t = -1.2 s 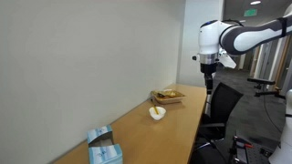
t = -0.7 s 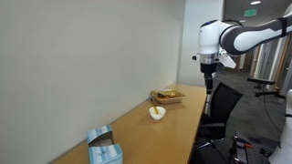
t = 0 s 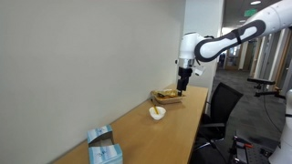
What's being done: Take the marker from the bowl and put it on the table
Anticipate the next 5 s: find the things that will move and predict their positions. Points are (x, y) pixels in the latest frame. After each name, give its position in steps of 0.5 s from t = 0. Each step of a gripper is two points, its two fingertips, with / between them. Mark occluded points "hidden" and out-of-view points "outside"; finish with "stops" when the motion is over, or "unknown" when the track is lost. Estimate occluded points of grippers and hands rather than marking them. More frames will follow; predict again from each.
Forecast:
yellow marker: (155, 108) (155, 108) (155, 108) (155, 108) (155, 108) (156, 108) (157, 106) (157, 103) (157, 108) (155, 117) (151, 128)
gripper: (184, 91)/(180, 95) (167, 98)/(160, 100) (160, 104)/(152, 105) (160, 107)/(153, 109) (161, 110)/(154, 112) (161, 113)/(156, 114) (158, 113)/(156, 114) (161, 108)/(160, 109) (164, 110)/(163, 111) (162, 120)/(162, 122) (159, 127)/(159, 129)

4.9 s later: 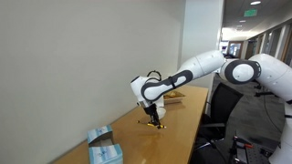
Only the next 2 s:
gripper: (159, 126)/(160, 128) (156, 120)/(156, 126) (152, 95)/(151, 102) (161, 89)/(161, 95) (168, 86)/(169, 92)

